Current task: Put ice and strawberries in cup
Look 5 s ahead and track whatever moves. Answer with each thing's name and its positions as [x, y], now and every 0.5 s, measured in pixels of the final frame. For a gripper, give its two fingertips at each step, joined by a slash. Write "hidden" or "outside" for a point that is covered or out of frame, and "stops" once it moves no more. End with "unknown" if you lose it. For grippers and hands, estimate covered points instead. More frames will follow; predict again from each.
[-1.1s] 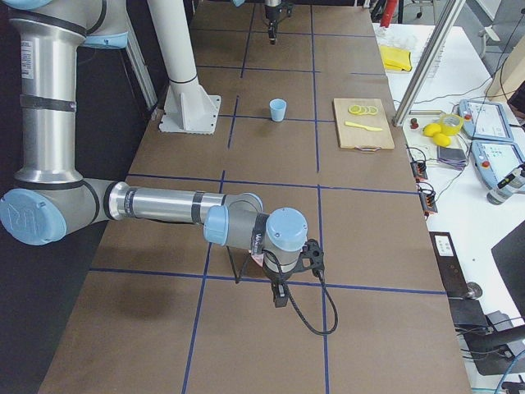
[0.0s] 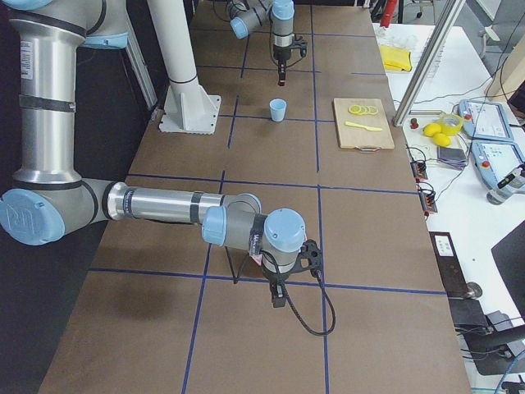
small red strawberry: [281, 84] [280, 93] [278, 103] [277, 108] stops
robot's left gripper: [282, 81]/[282, 85] [277, 91]/[277, 95] [277, 91]/[277, 96] [277, 86]/[277, 97] [281, 75]/[279, 85] [296, 42]/[290, 51] [305, 8]/[299, 15] outside outside stops
robot's right gripper: [271, 268]/[276, 299] [270, 268]/[276, 299] [270, 268]/[276, 299] [270, 268]/[276, 299] [270, 268]/[275, 299] [270, 268]/[275, 299] [274, 265]/[279, 296] [280, 263]/[284, 294] stops

